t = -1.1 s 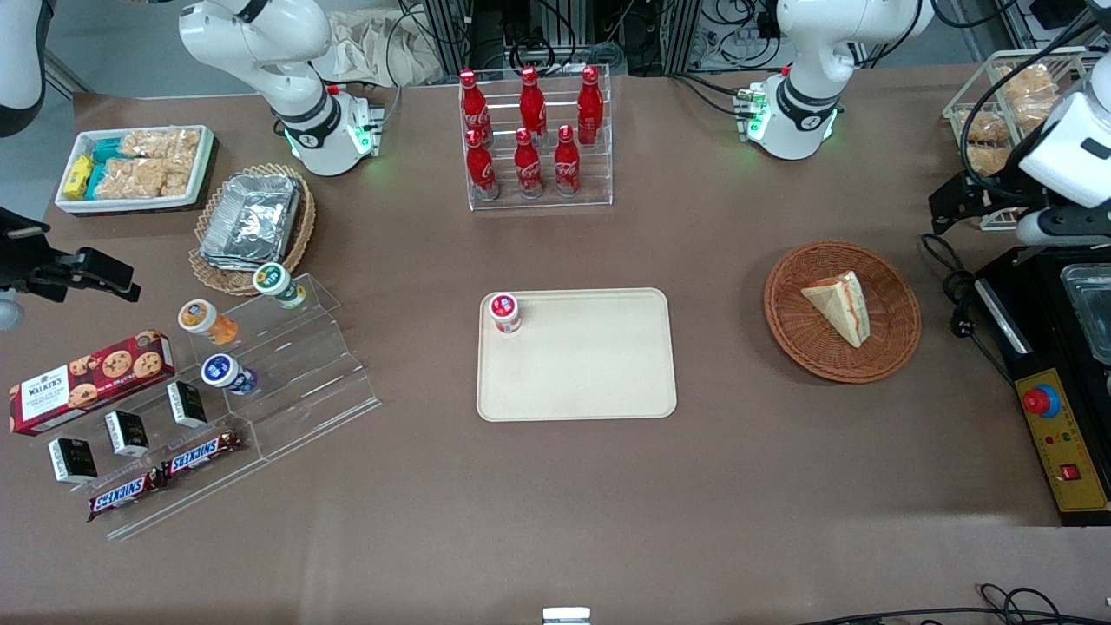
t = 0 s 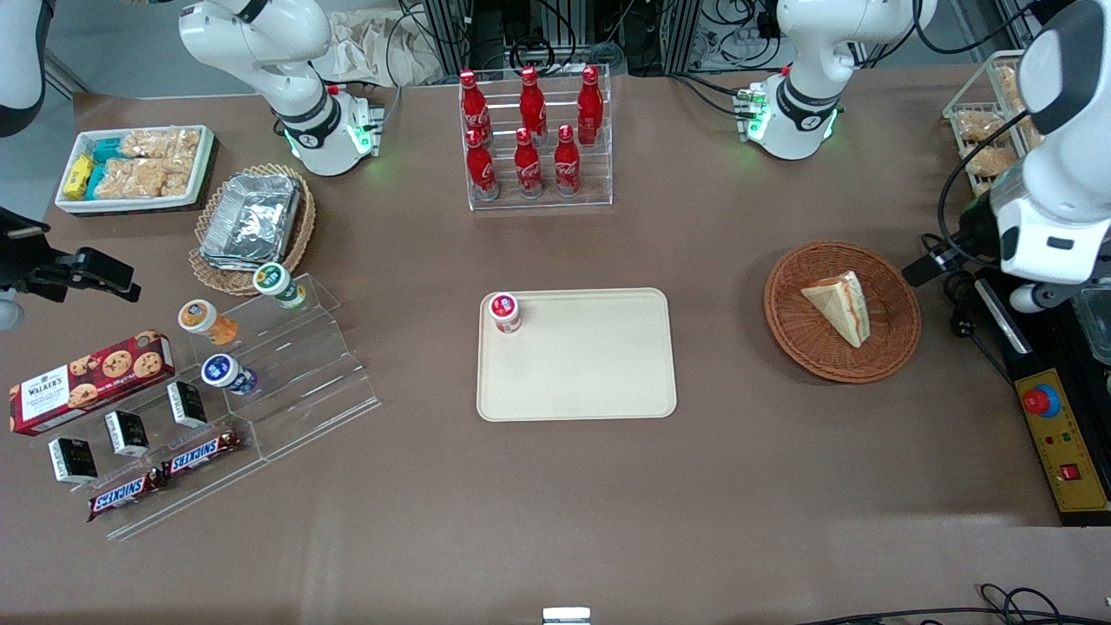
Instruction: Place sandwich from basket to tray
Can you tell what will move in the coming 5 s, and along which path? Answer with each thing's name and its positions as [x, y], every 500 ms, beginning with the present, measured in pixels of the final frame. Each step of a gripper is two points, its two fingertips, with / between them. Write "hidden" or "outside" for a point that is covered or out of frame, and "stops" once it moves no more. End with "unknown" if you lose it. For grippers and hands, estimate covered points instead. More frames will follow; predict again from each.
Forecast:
triangular wrapped sandwich: [840, 306] [840, 306] [840, 306] [840, 306] [840, 306] [851, 306] [846, 295] [839, 284] [707, 327] [659, 356] [653, 358]
gripper: [909, 281]/[961, 248] [859, 303]/[897, 270] [838, 308]/[872, 278] [836, 315]/[866, 284] [832, 307]/[857, 282] [841, 297]/[854, 287] [885, 285]/[895, 278] [846, 252]/[860, 250] [704, 290]/[716, 290] [652, 333]/[663, 332] [645, 341]/[655, 339]

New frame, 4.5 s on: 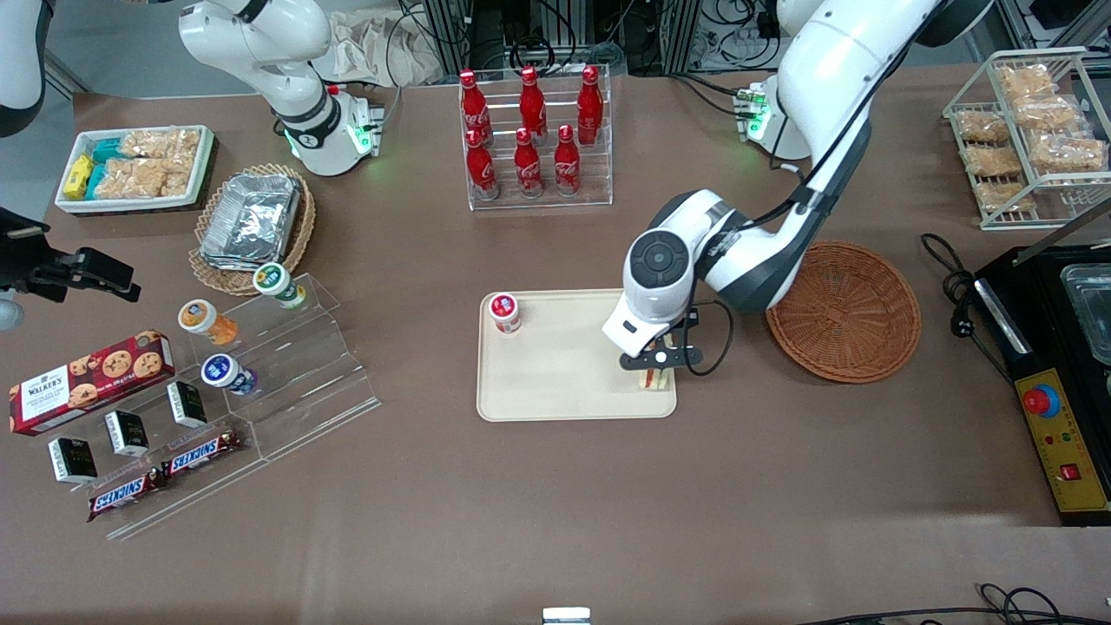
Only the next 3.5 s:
gripper: [650, 334]/[661, 333] [645, 341]/[655, 339] [632, 343]/[666, 338] [626, 349]/[675, 340] [701, 331]/[755, 307] [829, 280]/[892, 260] [915, 237]/[986, 237] unknown

